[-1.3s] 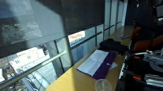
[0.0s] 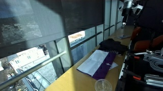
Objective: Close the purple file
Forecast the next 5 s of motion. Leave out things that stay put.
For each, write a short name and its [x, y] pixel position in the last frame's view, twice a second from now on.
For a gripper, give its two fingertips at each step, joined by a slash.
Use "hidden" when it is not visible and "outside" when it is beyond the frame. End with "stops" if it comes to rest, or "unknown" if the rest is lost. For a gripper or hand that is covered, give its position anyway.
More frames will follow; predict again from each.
purple file with white pages: [98, 63] [98, 63] [98, 63] [98, 63] [98, 63] [98, 63] [97, 63] [97, 63] [96, 62] [100, 58] [104, 51]
gripper: [123, 29]/[123, 28] [109, 34]/[108, 33] [106, 38]/[104, 38] [106, 42]/[104, 41] [106, 46]/[103, 46] [103, 49]/[100, 49] [102, 51]/[100, 50] [100, 52]/[99, 52] [98, 50]/[98, 50] [94, 43]/[94, 43] [96, 36]/[96, 36]

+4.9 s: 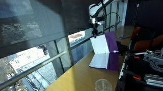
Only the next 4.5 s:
purple file with white pages: [105, 52] [103, 48] [105, 50] [107, 53] [107, 54] [105, 55] [104, 59] [103, 62] stops
gripper: [96, 38]/[96, 38] [96, 33]/[96, 33] [99, 36]/[99, 36] [102, 37]/[102, 37] [102, 38]/[102, 38] [100, 40]/[99, 42] [94, 41]/[93, 45] [100, 32]/[97, 36] [116, 27]/[113, 29] [122, 26]/[120, 28]

